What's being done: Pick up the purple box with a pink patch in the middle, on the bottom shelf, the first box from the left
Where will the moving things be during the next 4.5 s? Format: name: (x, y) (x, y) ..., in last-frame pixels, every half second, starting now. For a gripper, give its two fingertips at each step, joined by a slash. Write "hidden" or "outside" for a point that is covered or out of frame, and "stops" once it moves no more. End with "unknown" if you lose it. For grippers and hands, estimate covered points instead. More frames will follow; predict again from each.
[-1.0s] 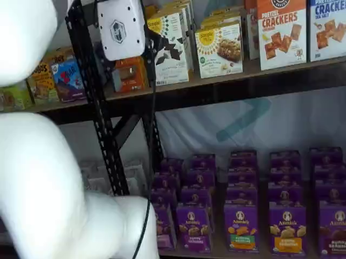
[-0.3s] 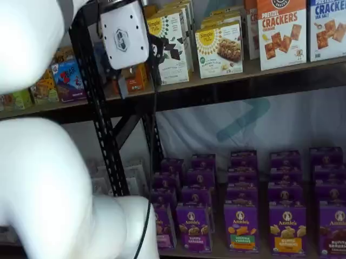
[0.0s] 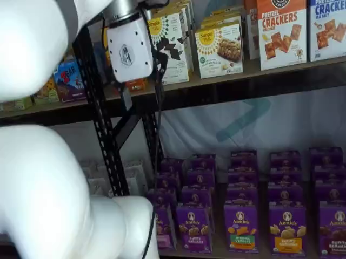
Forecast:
gripper: (129, 106)/(159, 100) (134, 135)/(162, 132) (135, 161)/(162, 160) (139, 174)/(165, 175) (143, 186)/(168, 185) (148, 199)/(172, 198) (149, 217)/(172, 217) (148, 227)/(170, 228) (149, 230)/(170, 231) (151, 226)/(171, 227)

